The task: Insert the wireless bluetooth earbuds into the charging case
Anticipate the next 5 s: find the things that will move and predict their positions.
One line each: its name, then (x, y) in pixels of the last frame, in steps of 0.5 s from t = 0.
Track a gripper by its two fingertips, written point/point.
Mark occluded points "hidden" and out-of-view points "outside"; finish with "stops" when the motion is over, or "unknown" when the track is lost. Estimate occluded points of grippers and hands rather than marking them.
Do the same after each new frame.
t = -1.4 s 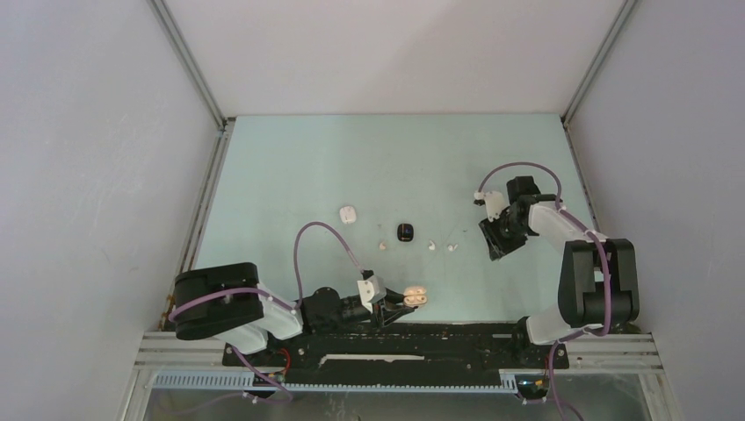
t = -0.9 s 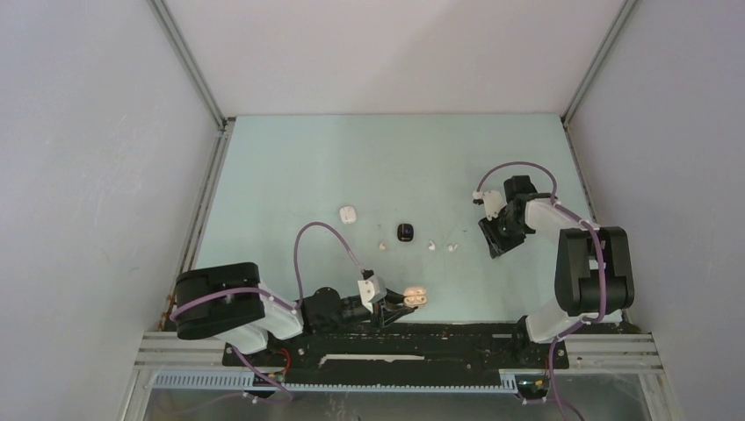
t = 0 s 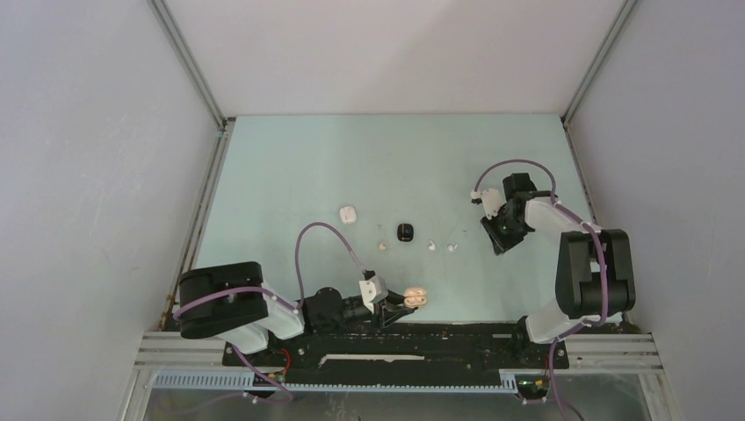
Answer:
peach charging case: (416, 297) (414, 282) (412, 268) (412, 254) (410, 243) (412, 244) (413, 246) (412, 249) (411, 250) (411, 254) (412, 257)
peach earbud: hidden hidden hidden (441, 239) (429, 241) (426, 243) (424, 244) (423, 245) (423, 248) (424, 255) (426, 263)
robot's left gripper: (413, 302)/(414, 308) (409, 294)/(412, 299) (413, 282)/(416, 286) (411, 261)/(415, 266) (408, 249)/(412, 254) (407, 249)/(412, 254) (411, 253)/(415, 258) (410, 255)/(414, 260) (408, 256)/(412, 262) (409, 263)/(412, 269) (410, 263)/(413, 269)
robot's right gripper: (497, 251)/(500, 249) (486, 243)/(488, 238) (466, 231)/(466, 226) (443, 237)/(442, 235) (433, 238)/(431, 237) (432, 242)/(430, 241) (427, 241)/(426, 240) (426, 240)/(424, 239) (426, 244)/(425, 242) (432, 256)/(432, 255) (427, 263)/(427, 261)

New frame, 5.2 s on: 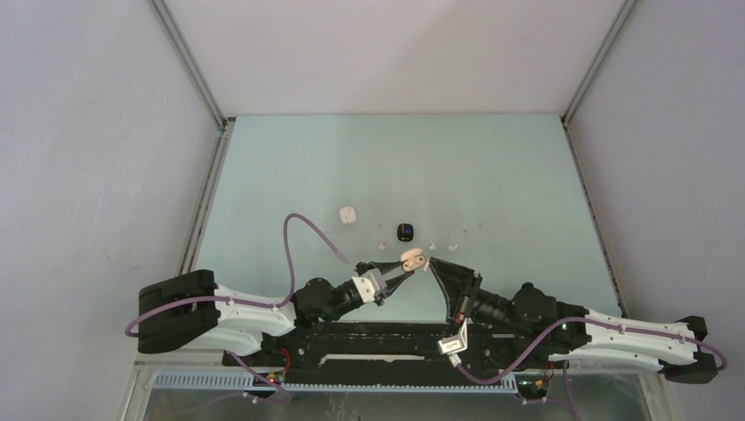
peach earbud: (426, 265) (427, 265) (427, 264) (424, 260) (421, 256) (419, 253) stops
robot's right gripper: (427, 263)/(427, 262) (427, 259)/(427, 255) (428, 264)/(429, 261) (430, 254)/(429, 251) (424, 251)/(422, 249) (424, 248)/(422, 247) (423, 247)/(421, 247) (422, 250)/(420, 249) (420, 249)/(418, 249) (419, 249)/(417, 249) (421, 254)/(409, 254)

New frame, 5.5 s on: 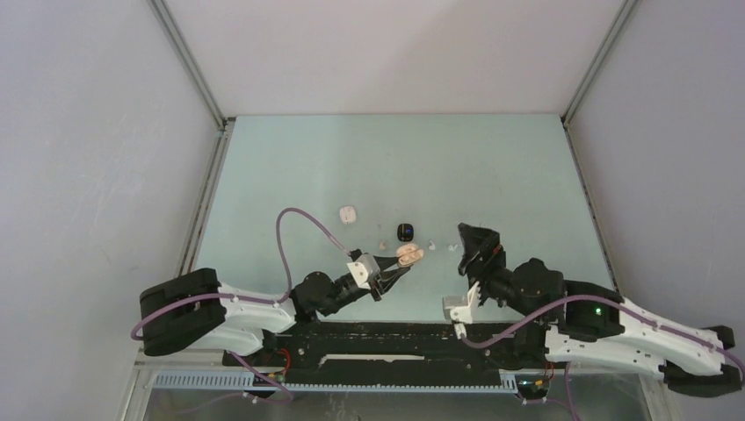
peach charging case: (410, 254) (418, 263) (426, 273) (429, 277) stops
peach earbud: (418, 255) (425, 265) (431, 276) (433, 281) stops
robot's left gripper: (406, 259)/(409, 265) (413, 268)/(415, 274) (422, 277)/(424, 283) (425, 284)/(426, 290) stops
robot's right gripper: (461, 254)/(456, 227) (470, 263)/(474, 232) (454, 288)/(455, 259) (448, 282)/(449, 256) (444, 287)/(443, 261) (441, 288)/(441, 263) (439, 288)/(439, 263) (438, 290)/(438, 263) (437, 291)/(437, 264) (438, 290)/(437, 264) (447, 284)/(446, 255)

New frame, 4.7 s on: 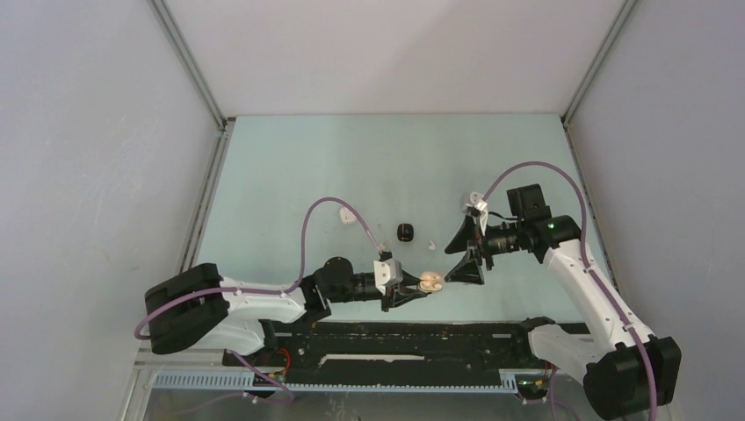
peach charging case: (432, 281) (431, 281) (430, 281) (427, 273) (404, 255) (366, 242) (346, 240) (342, 240) stops
peach earbud: (434, 285) (433, 285) (432, 285) (429, 277) (407, 258) (370, 244) (350, 242) (346, 243) stops
robot's left gripper: (426, 286)/(427, 292) (426, 286)/(427, 293) (426, 287)/(427, 293) (426, 286)/(427, 293) (402, 265)/(405, 270) (361, 249)/(366, 253) (340, 246)/(345, 248) stops
robot's right gripper: (444, 277)/(444, 252) (446, 287)/(445, 259) (440, 287)/(440, 261) (438, 288)/(438, 261) (439, 252)/(446, 236) (406, 229)/(410, 220) (386, 245)/(388, 239) (381, 247)/(383, 241) (378, 249)/(382, 243) (380, 249)/(384, 242) (387, 256)/(389, 253)

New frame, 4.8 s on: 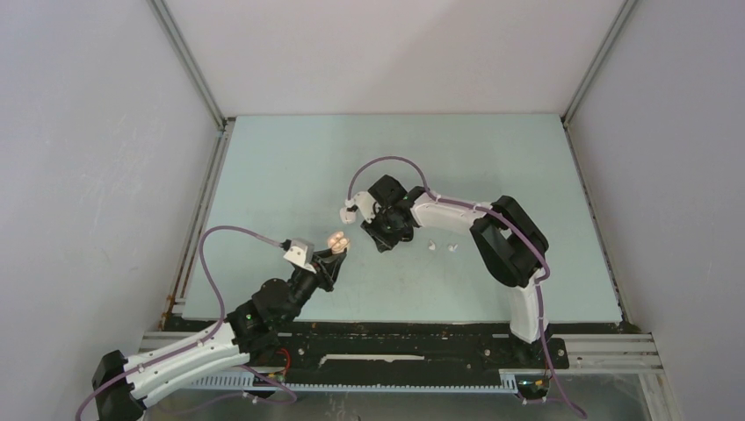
peach charging case: (339, 242) (343, 248) stops
peach earbud: (343, 244) (348, 250) stops
robot's left gripper: (338, 249)/(343, 252) (343, 255)/(348, 258) stops
robot's right gripper: (381, 249)/(383, 246) (396, 267)/(397, 265) (414, 273)/(416, 272) (409, 260)/(415, 262) (421, 243)/(427, 241) (420, 269)/(418, 260) (413, 273)/(410, 265) (407, 267)/(404, 259) (406, 269)/(403, 262) (405, 266)/(403, 262) (405, 272)/(404, 270)

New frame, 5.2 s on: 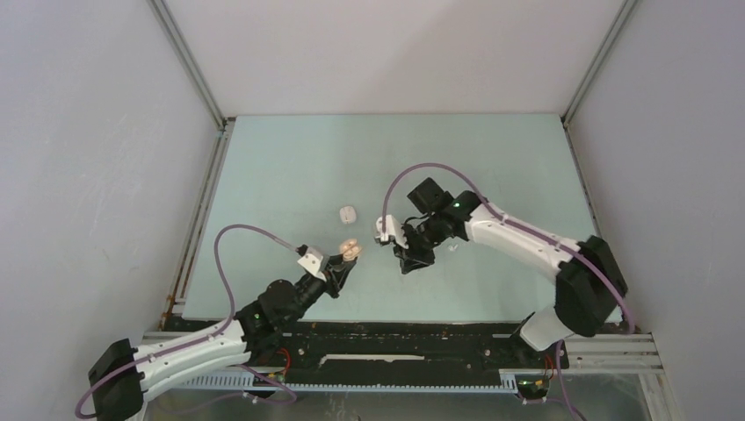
peach charging case: (350, 249) (369, 240) (387, 231) (391, 227) (388, 226) (385, 225) (384, 224) (383, 224) (382, 224) (382, 224) (387, 227)
peach earbud: (354, 251) (372, 242) (391, 233) hidden hidden hidden hidden hidden hidden hidden (393, 231)
robot's left gripper: (349, 256)/(354, 259) (372, 248)/(377, 252) (391, 232)/(396, 236) (392, 226)/(396, 230) (390, 225)/(394, 230) (388, 224)/(392, 228) (387, 225)/(391, 228) (386, 227)/(390, 231) stops
robot's right gripper: (402, 270)/(401, 268) (383, 240)/(383, 237) (378, 216)/(378, 214) (377, 215)/(377, 212) (376, 215)/(376, 212) (375, 218)/(375, 215) (375, 218)/(375, 216) (373, 220)/(373, 217) (373, 220)/(373, 217) (374, 223)/(375, 212) (376, 223)/(378, 207)

